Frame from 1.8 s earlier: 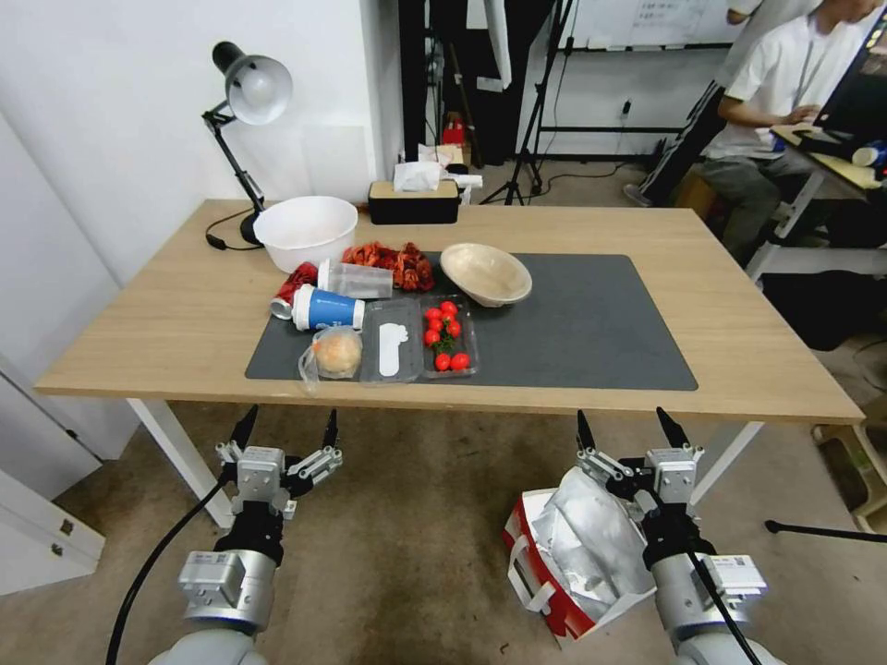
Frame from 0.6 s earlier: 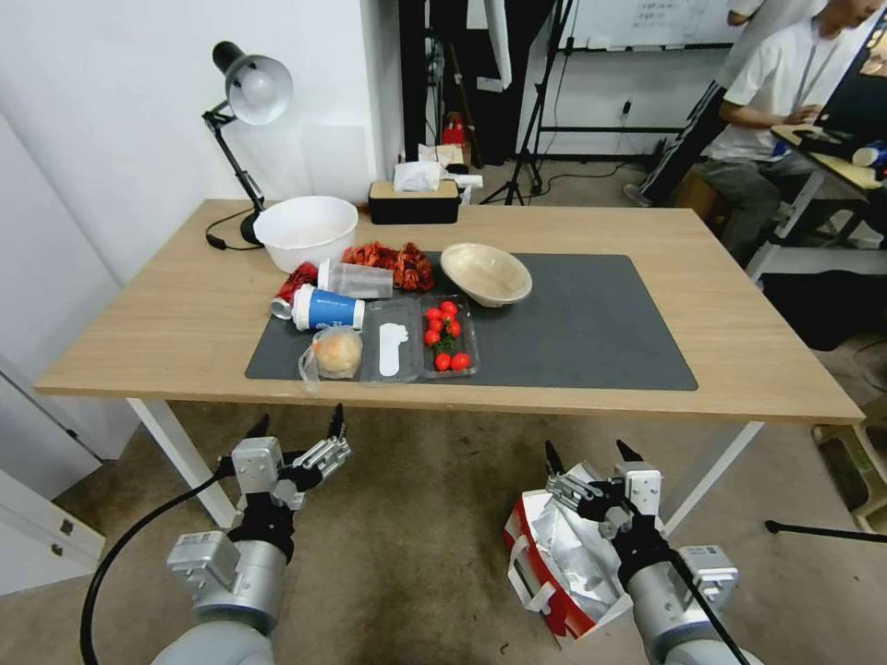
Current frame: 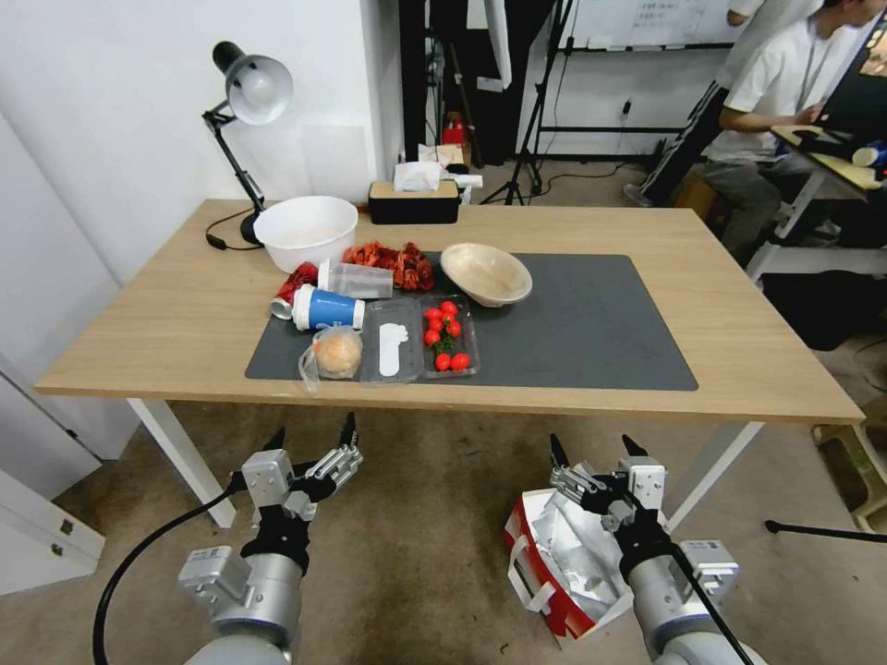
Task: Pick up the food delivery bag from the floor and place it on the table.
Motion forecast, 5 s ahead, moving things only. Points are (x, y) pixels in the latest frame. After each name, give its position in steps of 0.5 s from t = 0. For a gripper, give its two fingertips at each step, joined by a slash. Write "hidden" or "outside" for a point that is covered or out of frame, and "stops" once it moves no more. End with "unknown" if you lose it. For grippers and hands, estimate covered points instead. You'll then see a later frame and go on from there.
red and white delivery bag: (577, 557) (577, 554) (579, 550) (582, 547) (584, 544) (587, 541) (591, 537) (595, 534) (598, 530) (602, 527) (605, 524)

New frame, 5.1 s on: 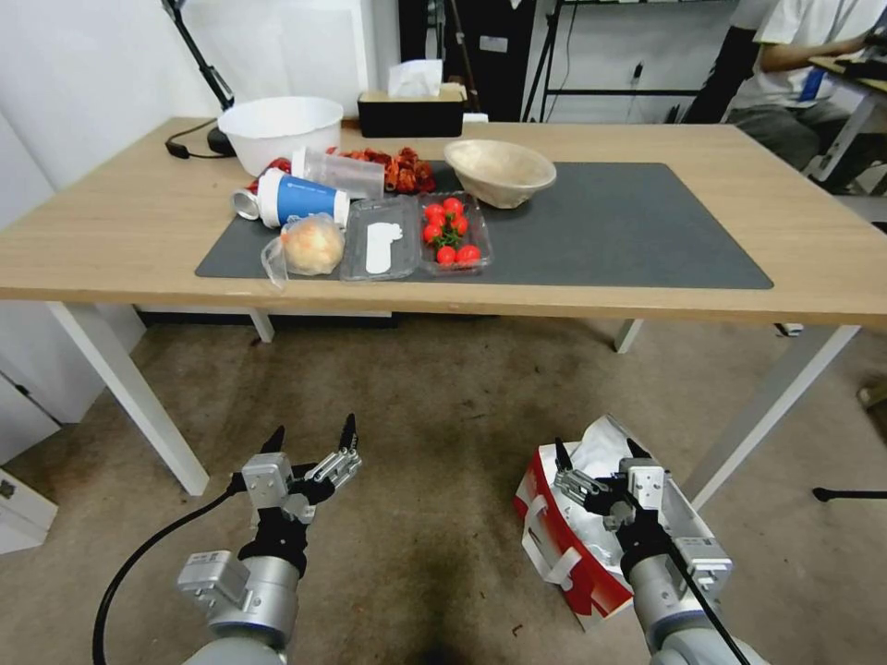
red and white delivery bag: (606, 524) (610, 519) (614, 515) (619, 509) (623, 505) (627, 500) (631, 495) (635, 489) stops
robot's right gripper: (628, 442)/(559, 441) (627, 442)/(558, 440) (625, 442)/(556, 441) (624, 443)/(555, 442) (624, 442)/(555, 441) (626, 442)/(558, 441) (630, 442)/(561, 441) (630, 444)/(561, 442) (631, 443)/(562, 442) (680, 398)/(617, 417) (733, 414)/(678, 438)

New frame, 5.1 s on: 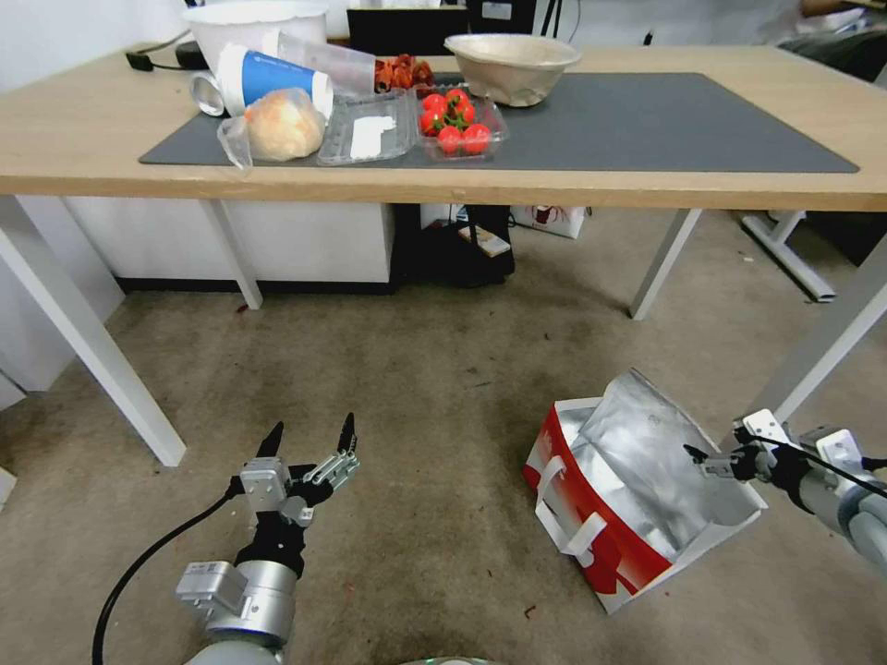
red and white delivery bag: (636, 488) (635, 488) (634, 489) (631, 489) (627, 488) (615, 486) (570, 481) (550, 502) (524, 513) (524, 531) (517, 543)
robot's left gripper: (286, 423)/(353, 414) (285, 426)/(352, 418) (282, 427)/(350, 418) (280, 427)/(348, 417) (275, 425)/(343, 416) (269, 423)/(337, 413) (262, 421)/(331, 410) (246, 417)/(315, 402) (237, 417)/(307, 401) stops
robot's right gripper: (739, 419)/(683, 443) (745, 468)/(689, 487) (735, 471)/(688, 488) (718, 474)/(697, 482) (708, 474)/(708, 474) (683, 469)/(683, 469) (643, 449)/(643, 449) (597, 433)/(597, 433) (587, 439)/(587, 439) (583, 447)/(583, 447) (575, 457)/(575, 457)

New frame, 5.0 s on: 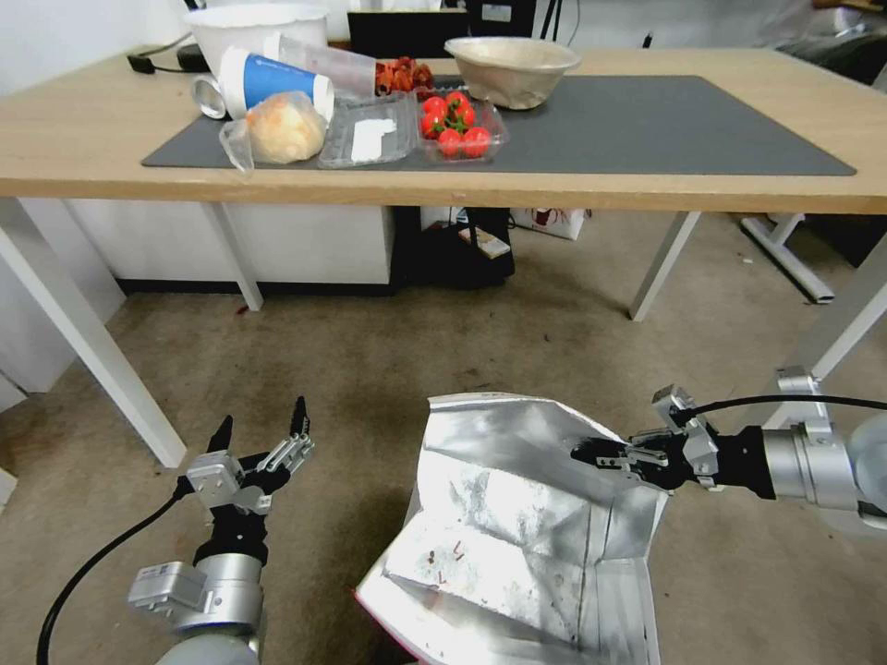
red and white delivery bag: (517, 543) (507, 551) (507, 557) (505, 558) (504, 561) stops
robot's right gripper: (575, 457)/(575, 457) (565, 464)/(565, 464) (563, 465)/(563, 466) (563, 466)/(563, 466) (563, 467)/(563, 467) stops

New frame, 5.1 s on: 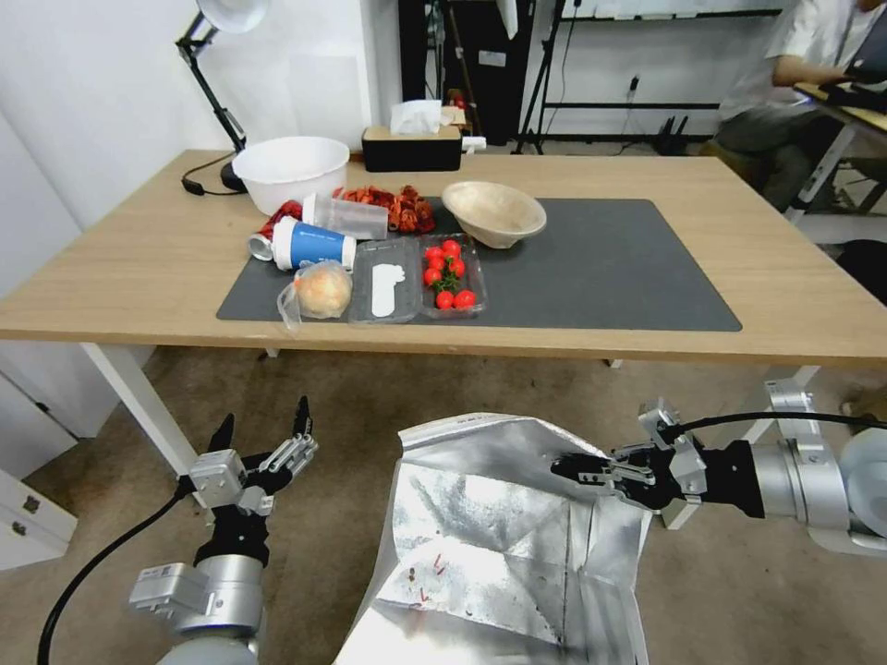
red and white delivery bag: (500, 565) (500, 565) (500, 565) (500, 565) (500, 565) (500, 565) (499, 565) (502, 565) (506, 551) (504, 533) (504, 498)
robot's left gripper: (235, 415)/(306, 398) (235, 415)/(306, 398) (234, 414)/(305, 398) (234, 414)/(305, 398) (234, 414)/(305, 398) (234, 414)/(305, 397) (236, 414)/(306, 398) (236, 412)/(306, 397) (231, 410)/(302, 395) (221, 410)/(294, 393) (217, 413)/(289, 394)
robot's right gripper: (557, 470)/(557, 471) (556, 470)/(556, 470) (557, 469)/(557, 469) (557, 469)/(557, 469) (557, 469)/(557, 469) (557, 469)/(557, 469) (557, 469)/(557, 469) (558, 468)/(557, 469) (560, 449)/(559, 450) (560, 427)/(560, 427) (566, 388)/(566, 388)

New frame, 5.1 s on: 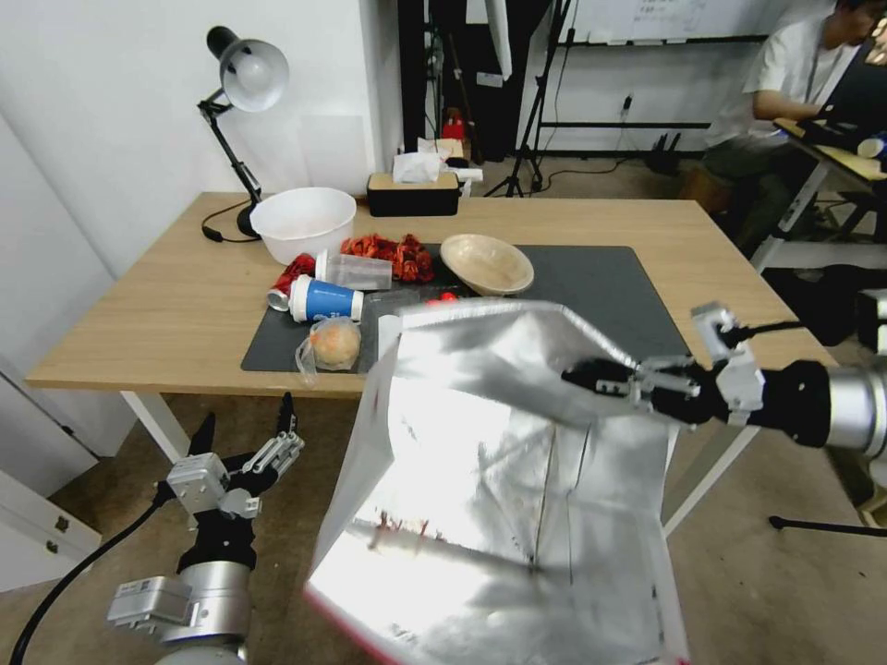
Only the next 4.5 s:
red and white delivery bag: (504, 490) (532, 343) (598, 240) (650, 219) (672, 230) (692, 235) (705, 240) (703, 244) (691, 241) (676, 241)
robot's left gripper: (216, 413)/(289, 394) (217, 415)/(291, 396) (236, 415)/(307, 400) (240, 418)/(312, 404) (245, 419)/(317, 406) stops
robot's right gripper: (569, 375)/(569, 376) (623, 245)/(623, 245) (724, 180)/(724, 180) (748, 223)/(748, 222) (764, 239)/(764, 238) (785, 239)/(785, 239) (795, 256)/(795, 256) (789, 260)/(789, 260) (775, 248)/(775, 248) (760, 240)/(759, 239)

